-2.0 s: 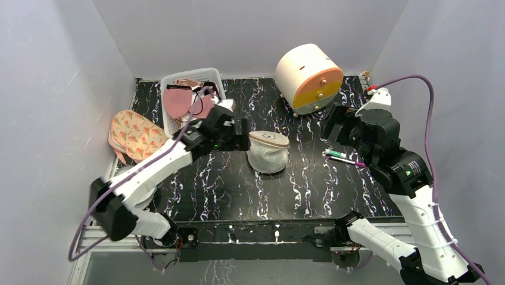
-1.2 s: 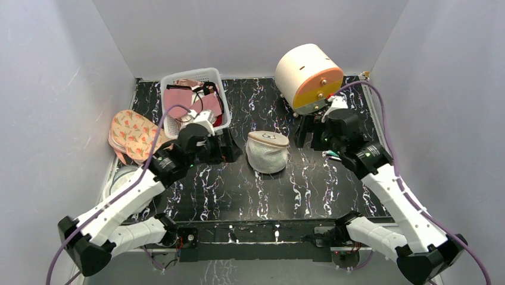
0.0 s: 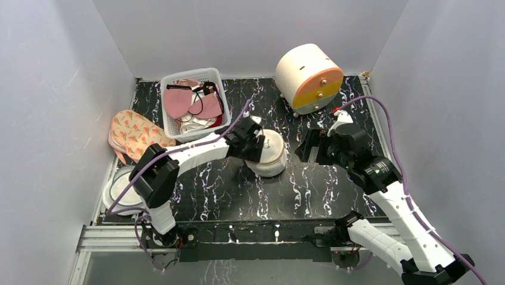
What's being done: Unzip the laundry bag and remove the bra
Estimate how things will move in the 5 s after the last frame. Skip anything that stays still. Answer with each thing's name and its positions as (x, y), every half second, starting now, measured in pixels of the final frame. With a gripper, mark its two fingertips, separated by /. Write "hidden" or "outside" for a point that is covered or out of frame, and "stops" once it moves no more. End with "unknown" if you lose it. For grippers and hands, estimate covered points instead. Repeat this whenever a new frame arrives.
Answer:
white mesh laundry bag: (266, 154) (266, 165) (265, 168) (264, 168) (262, 168) (259, 167) (251, 164) stops
robot's left gripper: (245, 156)/(257, 159) (246, 174)/(252, 174) (248, 177)/(253, 177) (241, 178)/(255, 178) (240, 147)/(252, 144) (248, 154)/(252, 152) (249, 148)/(249, 148) (246, 154)/(246, 154) (246, 155)/(246, 155) (246, 156)/(246, 156) (229, 144)/(243, 147)
robot's right gripper: (296, 151)/(318, 152) (291, 162)/(311, 165) (275, 163)/(289, 165) (275, 167)/(275, 167) (275, 163)/(276, 163) (274, 167)/(274, 167) (271, 171)/(277, 169) (266, 147)/(279, 148) (259, 149)/(271, 150) (262, 160)/(265, 159) (262, 158)/(262, 158)

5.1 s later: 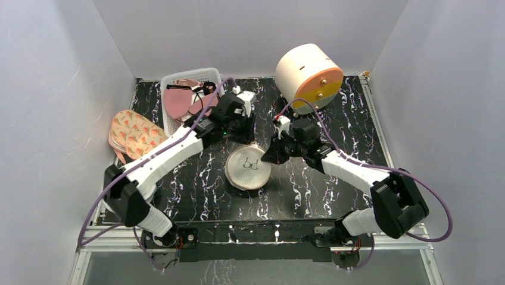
robot's left gripper: (247, 136)/(252, 138) (249, 139)/(256, 142) (253, 139)/(258, 141) (252, 139)/(252, 139) (247, 139)/(247, 139) (246, 139)/(246, 139) (248, 140)/(248, 140) (249, 140)/(249, 140) (248, 140)/(248, 140) (240, 141)/(240, 141) (233, 142)/(233, 142)
robot's right gripper: (261, 158)/(261, 158) (259, 157)/(259, 157) (259, 157)/(259, 157) (259, 156)/(259, 156) (271, 164)/(271, 164) (262, 149)/(273, 145) (254, 147)/(258, 141) (249, 147)/(252, 143) (250, 147)/(250, 147) (272, 154)/(272, 154) (279, 151)/(287, 154)

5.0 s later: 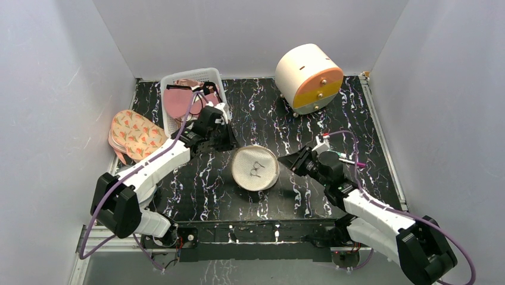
robot's right gripper: (279, 159)/(280, 159) (272, 150)/(283, 145) (250, 152)/(257, 140) (245, 155)/(248, 143) (244, 152)/(246, 146) (249, 147)/(249, 147) (279, 148)/(279, 148) (273, 147)/(288, 143) (248, 151)/(251, 135) (239, 154)/(239, 144) (244, 147)/(244, 147)

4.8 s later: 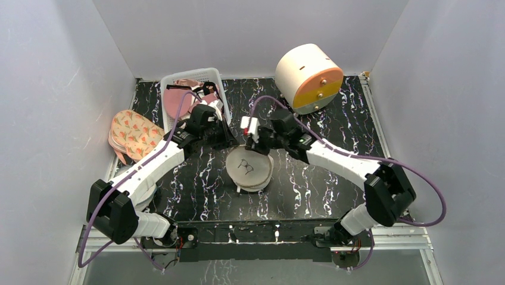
white mesh laundry bag: (250, 168) (260, 163) (262, 164) (259, 164) (258, 164) (254, 168) (256, 162) (251, 165) stops
robot's left gripper: (238, 144)/(238, 144) (240, 144)/(240, 144) (242, 147)/(242, 147) (242, 147)/(242, 147) (240, 147)/(240, 147) (240, 147)/(240, 147) (242, 142)/(242, 142) (237, 147)/(237, 147) (239, 148)/(239, 148) (241, 149)/(242, 149) (218, 150)/(239, 152)
robot's right gripper: (245, 147)/(245, 146) (269, 143)/(269, 143) (277, 148)/(277, 148) (278, 149)/(281, 146) (248, 150)/(251, 137) (241, 151)/(241, 150) (250, 147)/(250, 146) (264, 142)/(281, 132) (275, 164)/(290, 166) (271, 166)/(274, 166) (275, 163)/(276, 164)

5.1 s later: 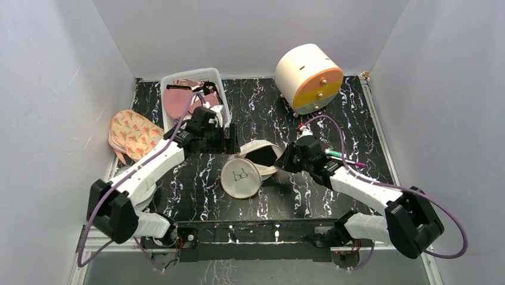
black bra: (262, 158) (264, 158) (265, 157) (265, 157) (269, 159) (270, 159) (270, 159) (270, 159) (274, 161) stops
robot's left gripper: (220, 150)/(240, 151) (232, 183)/(252, 197) (246, 181)/(265, 194) (251, 184)/(252, 185) (252, 166)/(252, 166) (245, 153)/(245, 153) (229, 160)/(229, 160) (203, 153)/(223, 151) (255, 164)/(267, 167) (276, 163)/(284, 166) (280, 158)/(287, 161)
robot's right gripper: (275, 163)/(275, 164) (277, 164)/(277, 164) (278, 163)/(279, 163) (278, 165)/(279, 165) (284, 168)/(285, 168) (290, 162)/(292, 162) (290, 162)/(293, 162) (284, 160)/(294, 159) (288, 157)/(293, 157) (293, 166)/(293, 166) (293, 167)/(293, 167)

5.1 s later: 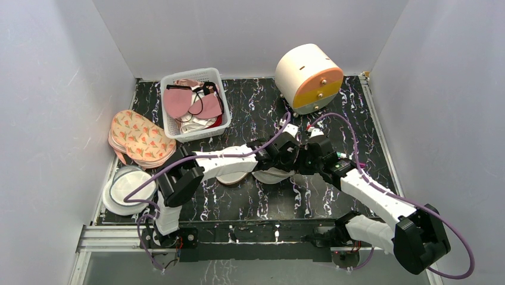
white mesh laundry bag: (256, 164) (258, 163) (259, 163) (259, 166) (258, 171) (257, 174) stops
robot's left gripper: (277, 158)/(289, 163) (276, 159)/(285, 162) (279, 157)/(279, 157) (280, 155)/(280, 155) (276, 167)/(276, 167) (274, 163)/(274, 163) (272, 162)/(278, 165) (258, 164)/(274, 178) (261, 171)/(269, 179) (268, 168)/(268, 168) (259, 143)/(259, 143)

